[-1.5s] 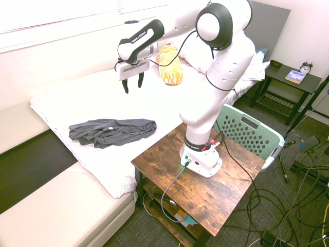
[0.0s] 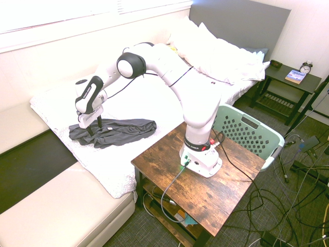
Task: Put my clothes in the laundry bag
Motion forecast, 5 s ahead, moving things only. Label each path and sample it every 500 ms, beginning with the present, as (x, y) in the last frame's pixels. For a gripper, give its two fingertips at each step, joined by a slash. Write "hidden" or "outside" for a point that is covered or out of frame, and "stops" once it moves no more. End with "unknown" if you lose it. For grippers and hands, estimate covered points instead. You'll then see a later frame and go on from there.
dark gray garment: (112, 132) (112, 132) (112, 132) (114, 132) (116, 132) (150, 114) (185, 97) (209, 102) (232, 111) hidden hidden
robot gripper: (92, 136)/(100, 128) (92, 137)/(101, 129) (95, 134)/(101, 130) (102, 131)/(105, 128) (107, 128)/(110, 125) (148, 98)/(150, 95) (189, 68)/(191, 65) (214, 76)/(216, 72) (237, 89)/(239, 85) (235, 93)/(240, 89) (225, 94)/(234, 89)

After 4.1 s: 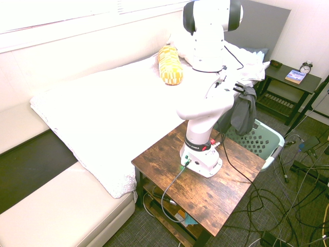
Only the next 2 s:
robot gripper: (243, 93)/(245, 88) (233, 93)/(239, 89) (222, 94)/(232, 89) (209, 95)/(222, 90) (154, 94)/(166, 90)

